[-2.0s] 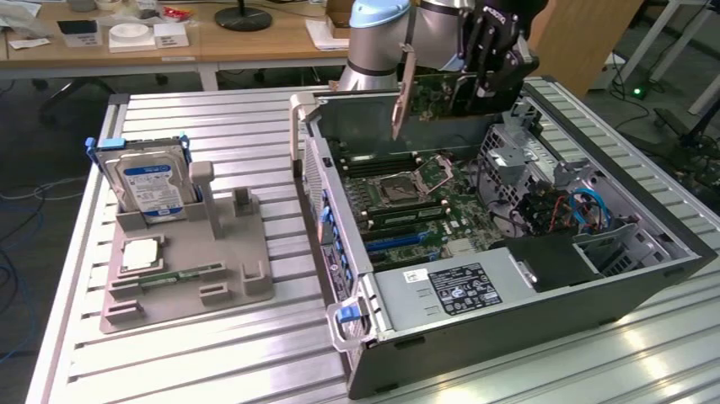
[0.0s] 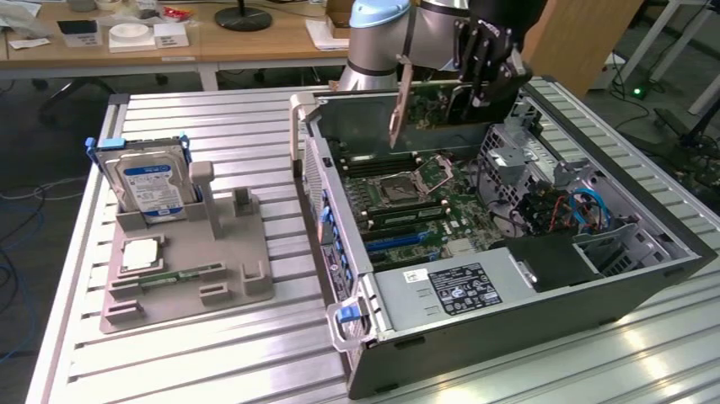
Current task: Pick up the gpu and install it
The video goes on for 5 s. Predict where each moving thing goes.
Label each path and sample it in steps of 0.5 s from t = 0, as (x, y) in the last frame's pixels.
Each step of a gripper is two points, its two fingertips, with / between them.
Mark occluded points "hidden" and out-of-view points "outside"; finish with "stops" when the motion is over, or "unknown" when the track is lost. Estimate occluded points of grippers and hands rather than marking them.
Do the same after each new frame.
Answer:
green graphics card: (453, 103) (453, 105) (453, 106) (452, 108) (451, 110) (450, 111) (449, 113) (446, 117) (445, 119) stops
gripper: (462, 109)/(468, 118) (462, 111)/(468, 119) (461, 112)/(468, 121) (460, 114)/(467, 122) (460, 116)/(466, 124) (459, 117)/(465, 126) (458, 119)/(464, 128) (455, 122)/(461, 131) (452, 125)/(457, 134) stops

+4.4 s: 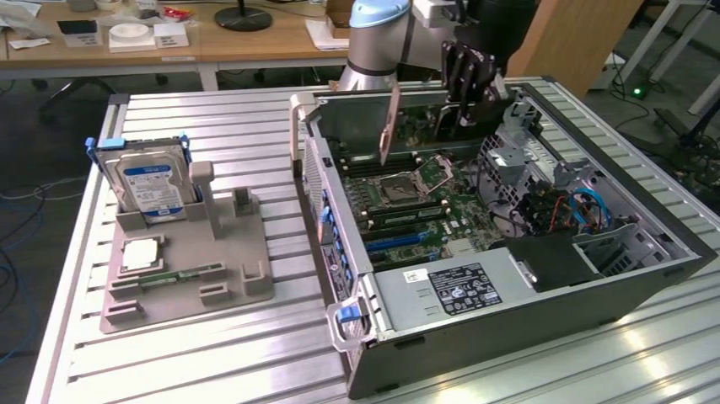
green graphics card: (443, 121) (442, 123) (441, 126) (440, 129) (440, 133) (440, 137) (438, 140) (437, 144) (435, 149) (432, 154) (429, 159)
gripper: (451, 127)/(457, 136) (450, 129)/(456, 138) (449, 131)/(455, 140) (449, 134)/(454, 143) (448, 136)/(454, 145) (449, 142)/(454, 151) (447, 145)/(453, 154) (446, 150)/(451, 159) (443, 155)/(449, 164) (441, 159)/(446, 168) (440, 164)/(445, 173)

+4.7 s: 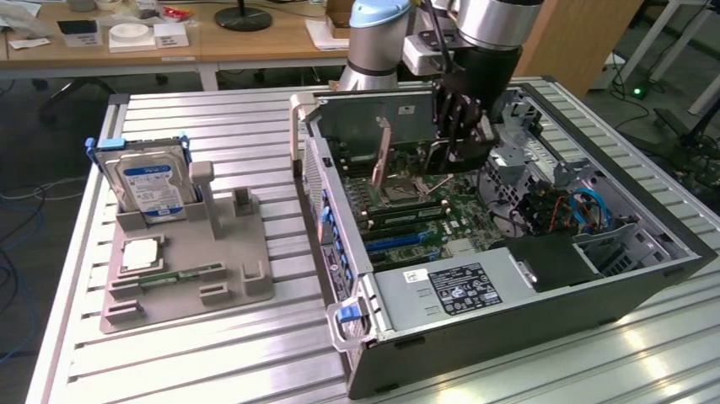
green graphics card: (431, 156) (427, 161) (425, 166) (420, 171) (417, 176) (416, 180) (414, 184) (411, 188) (409, 191) (407, 194) (406, 197)
gripper: (441, 161)/(446, 170) (437, 165)/(442, 174) (435, 170)/(440, 179) (430, 175)/(435, 185) (428, 180)/(432, 189) (428, 185)/(433, 194) (427, 188)/(432, 197) (423, 191)/(428, 200) (422, 195)/(427, 205) (421, 198)/(426, 208) (418, 201)/(423, 210)

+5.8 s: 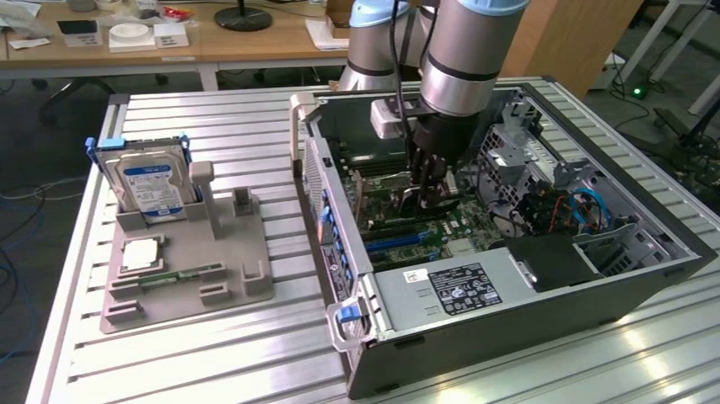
green graphics card: (403, 202) (403, 204) (403, 206) (402, 207) (402, 209) (400, 210) (398, 211) (397, 213) (396, 214) stops
gripper: (415, 204)/(420, 214) (414, 206)/(419, 216) (415, 208)/(419, 218) (415, 210)/(419, 219) (414, 211)/(418, 221) (412, 212)/(417, 222) (411, 213)/(415, 223) (411, 215)/(415, 224) (409, 217)/(413, 227) stops

